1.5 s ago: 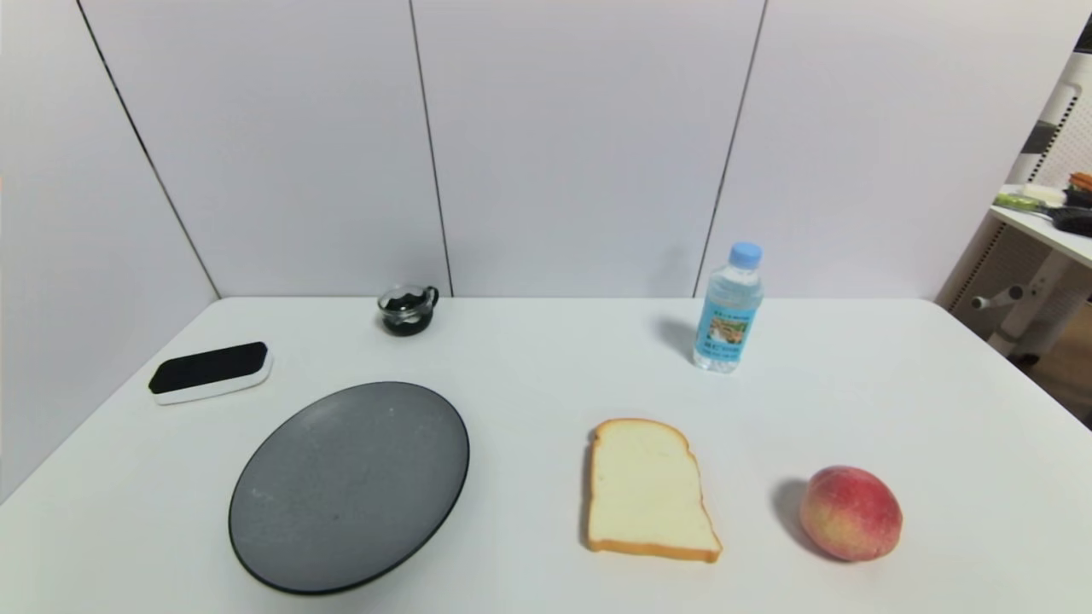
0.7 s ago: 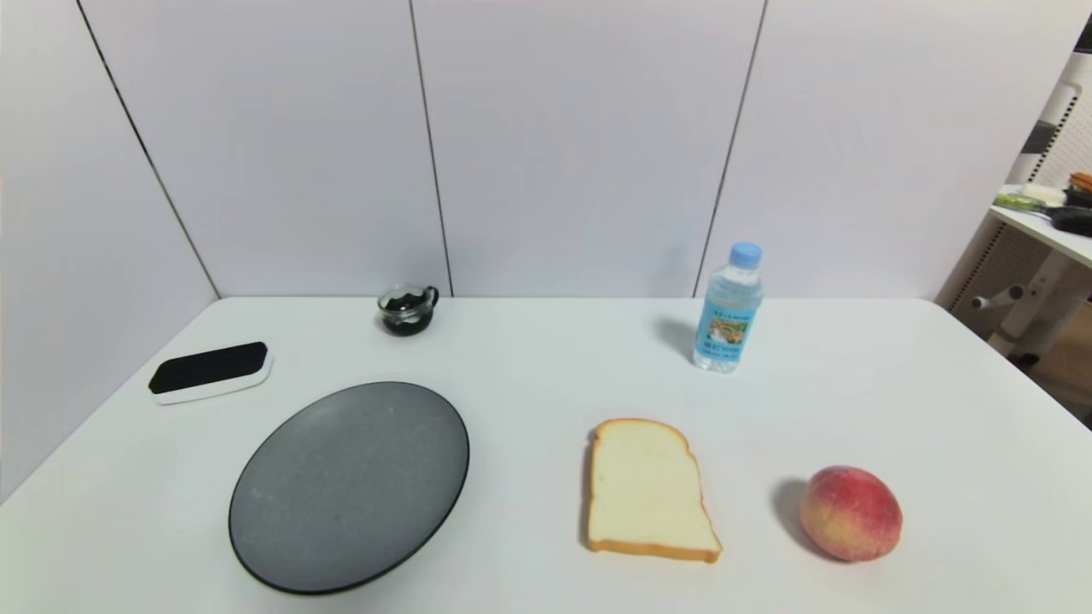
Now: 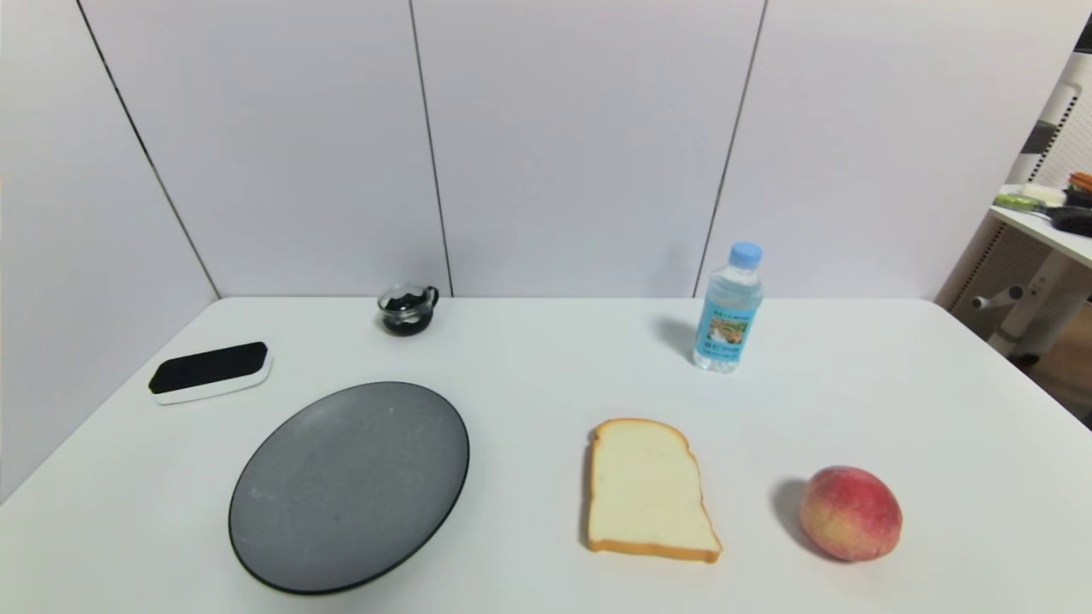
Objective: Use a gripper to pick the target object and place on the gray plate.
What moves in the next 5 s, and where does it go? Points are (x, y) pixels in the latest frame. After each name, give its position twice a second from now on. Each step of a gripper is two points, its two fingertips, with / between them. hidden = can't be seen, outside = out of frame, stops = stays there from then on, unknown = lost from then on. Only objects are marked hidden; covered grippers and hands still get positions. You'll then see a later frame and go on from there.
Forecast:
black robot gripper: outside outside outside (44, 80)/(36, 73) (125, 153)/(117, 147) (166, 248)/(150, 238) (192, 318)/(166, 282) (206, 361)/(189, 311) (229, 381)/(221, 327) (233, 392)/(228, 339) (236, 398)/(230, 347)

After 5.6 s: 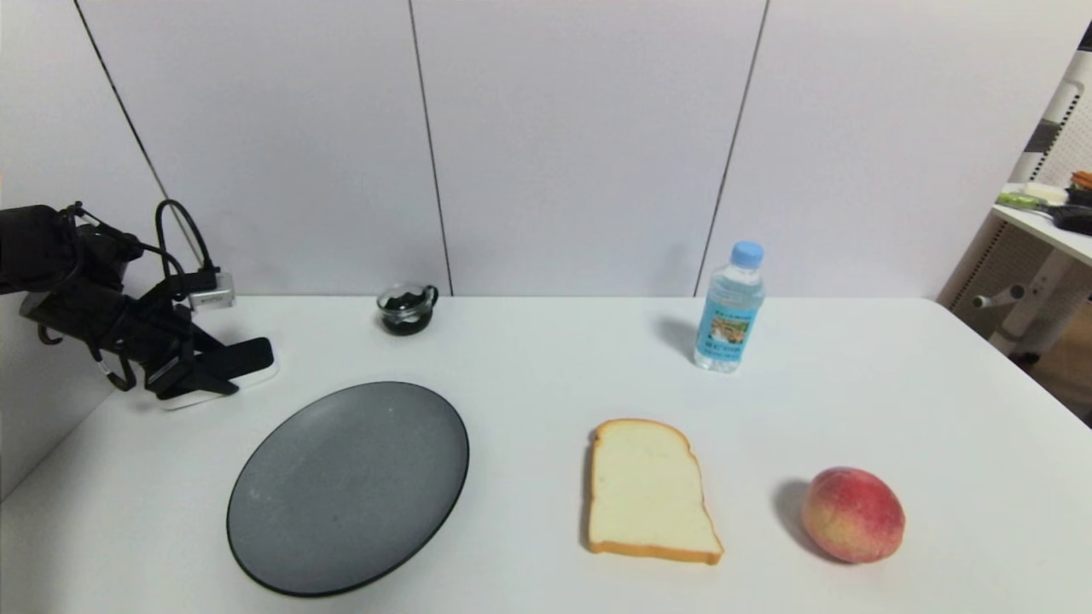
black and white eraser: (217, 372) (231, 341) (290, 318) (333, 377) (336, 441) (337, 459) (342, 457) (356, 458) (369, 468) stops
black robot gripper: (239, 391)/(230, 353) (255, 362)/(245, 323) (320, 342)/(304, 298) (363, 402)/(349, 350) (362, 466)/(351, 407) (363, 486)/(353, 423) (365, 481)/(357, 417) (368, 471)/(363, 403) (356, 421)/(334, 344) (292, 325)/(210, 264) (162, 403)/(34, 360)

